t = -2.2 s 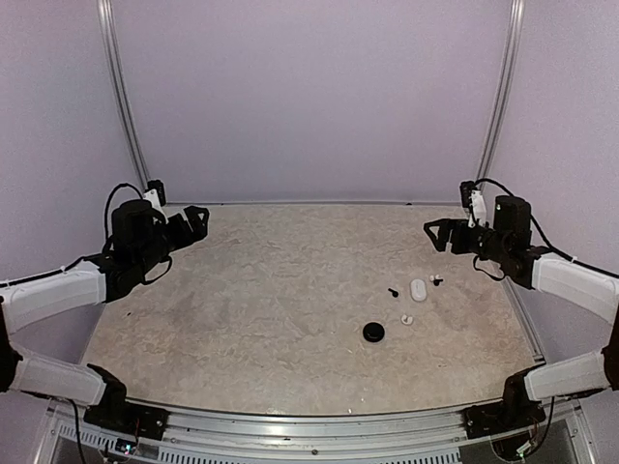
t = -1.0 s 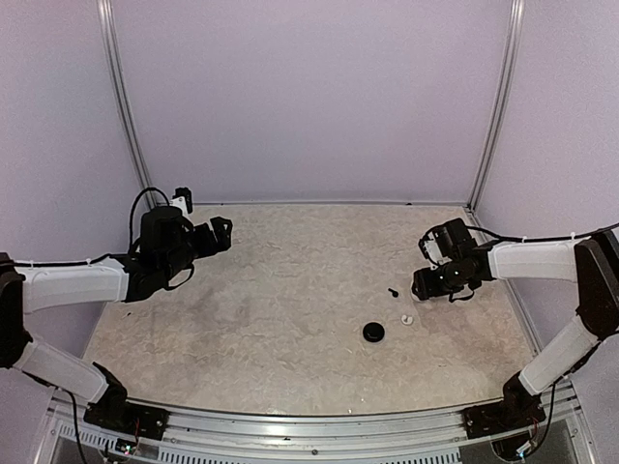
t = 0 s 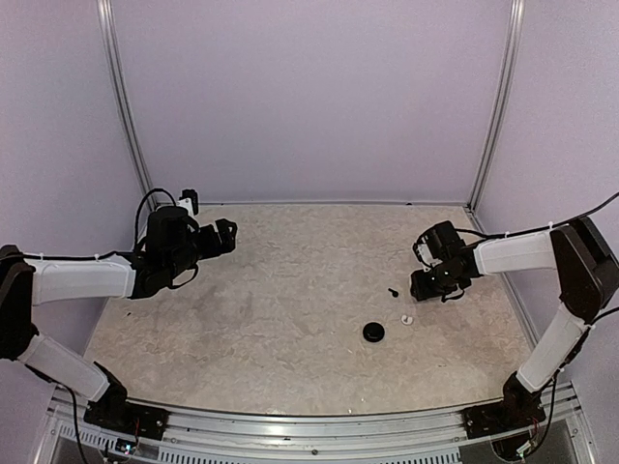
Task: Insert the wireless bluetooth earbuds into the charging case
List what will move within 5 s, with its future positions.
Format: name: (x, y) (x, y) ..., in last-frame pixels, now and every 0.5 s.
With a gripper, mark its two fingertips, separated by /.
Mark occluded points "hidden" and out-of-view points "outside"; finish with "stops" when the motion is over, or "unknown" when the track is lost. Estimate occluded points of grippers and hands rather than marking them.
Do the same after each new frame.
white charging case: hidden hidden hidden (335, 271) hidden hidden hidden (303, 277) (298, 288) (296, 294) (296, 295)
robot's left gripper: (202, 234)/(235, 227) (203, 232)/(235, 224) (225, 231)/(252, 226) (272, 250)/(285, 252) (298, 275)/(305, 279) (310, 283)/(315, 286) (315, 281)/(317, 282) (307, 280)/(308, 285) (296, 288)/(296, 299) (298, 293)/(298, 305) (298, 291)/(298, 308)
robot's right gripper: (412, 292)/(427, 289) (413, 294)/(426, 291) (405, 263)/(417, 256) (347, 279)/(355, 263) (330, 290)/(335, 270) (323, 289)/(328, 269) (321, 291)/(325, 271) (320, 295)/(331, 256) (318, 314)/(318, 283) (311, 311)/(310, 297) (311, 308)/(311, 297)

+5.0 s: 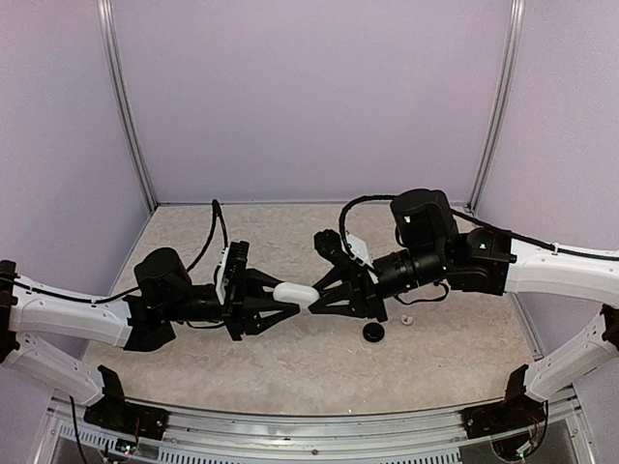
robot's right gripper: (311, 308)/(310, 297) (311, 306)/(310, 296) (311, 307)/(310, 296) (310, 308)/(309, 289) (308, 297)/(309, 278) (311, 286)/(312, 268) (314, 270)/(316, 252) (312, 283)/(313, 250) (309, 279)/(314, 250) (320, 269)/(328, 221) (354, 263)/(373, 240)

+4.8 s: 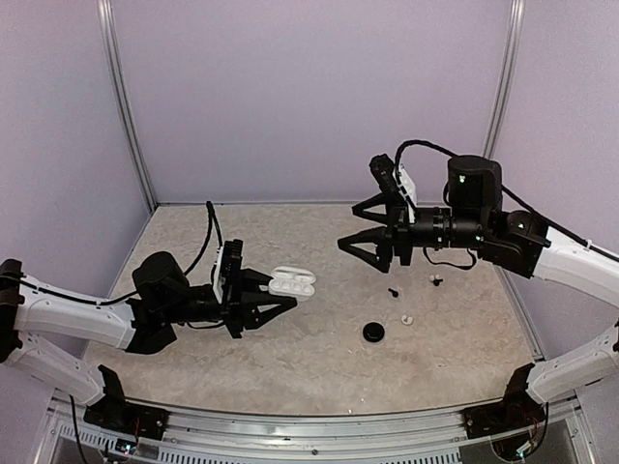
white earbud: (407, 320) (407, 320) hidden hidden hidden hidden hidden hidden (374, 243) (332, 249) (293, 270)
robot's right gripper: (339, 244)/(353, 211) (375, 297)/(395, 276) (399, 326)/(409, 313) (402, 325)/(409, 316) (402, 324)/(408, 316) (405, 318)/(409, 313) (409, 314)/(410, 313) (399, 278)/(400, 277) (376, 241)/(376, 241) (334, 249)/(335, 248) (295, 274)/(295, 273)

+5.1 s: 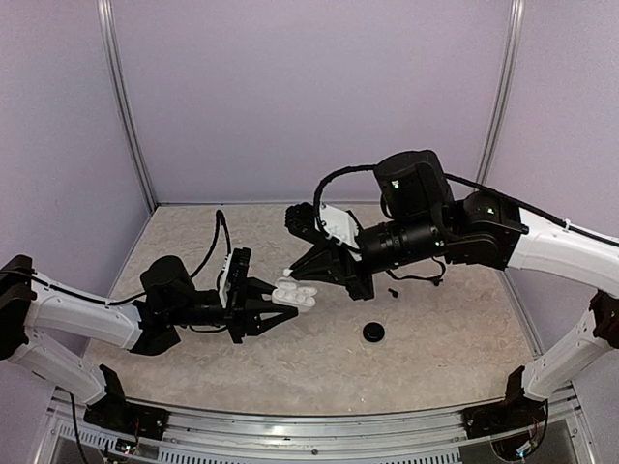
white earbud: (288, 274) (286, 281) (283, 289) (283, 294) (283, 295) (282, 296) (280, 297) (280, 298) (280, 299) (281, 297) (287, 292)
robot's right gripper: (293, 274)/(293, 273) (288, 287)/(288, 287) (287, 293)/(287, 292) (289, 294)/(289, 293) (290, 297)/(290, 296) (288, 296)/(288, 295) (288, 297)/(288, 296) (287, 297)/(287, 297) (287, 300)/(287, 298) (286, 299)/(287, 294) (293, 284)/(293, 283)

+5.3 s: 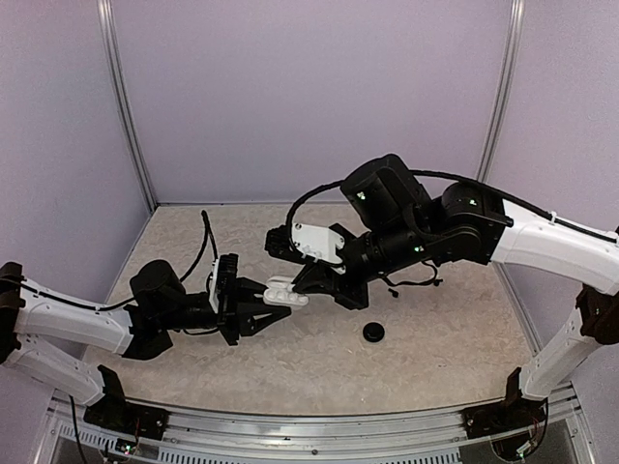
white earbud: (291, 288) (294, 297) (293, 304) (291, 300) (281, 301) (273, 301) stops
robot's right gripper: (297, 287)/(297, 286) (301, 297)/(301, 296) (299, 304)/(299, 303) (299, 304)/(299, 303) (285, 302)/(285, 301) (277, 300)/(277, 299) (274, 305)/(274, 300) (275, 314)/(275, 293) (281, 300)/(281, 283) (277, 296)/(277, 287) (275, 299)/(275, 292)

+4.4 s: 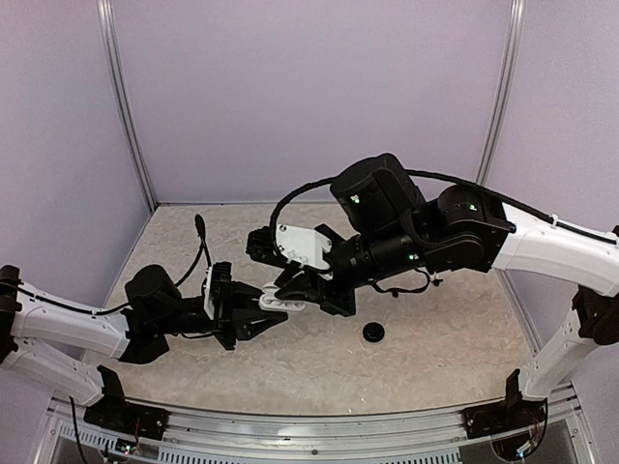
robot's right gripper: (277, 296)/(278, 286) (275, 298)/(276, 291) (274, 299)/(275, 293) (275, 298)/(275, 293) (275, 300)/(275, 296) (275, 298)/(275, 295) (274, 304)/(276, 291) (342, 243)/(353, 223) (438, 252)/(455, 250) (435, 270)/(449, 270) (430, 277)/(443, 277)

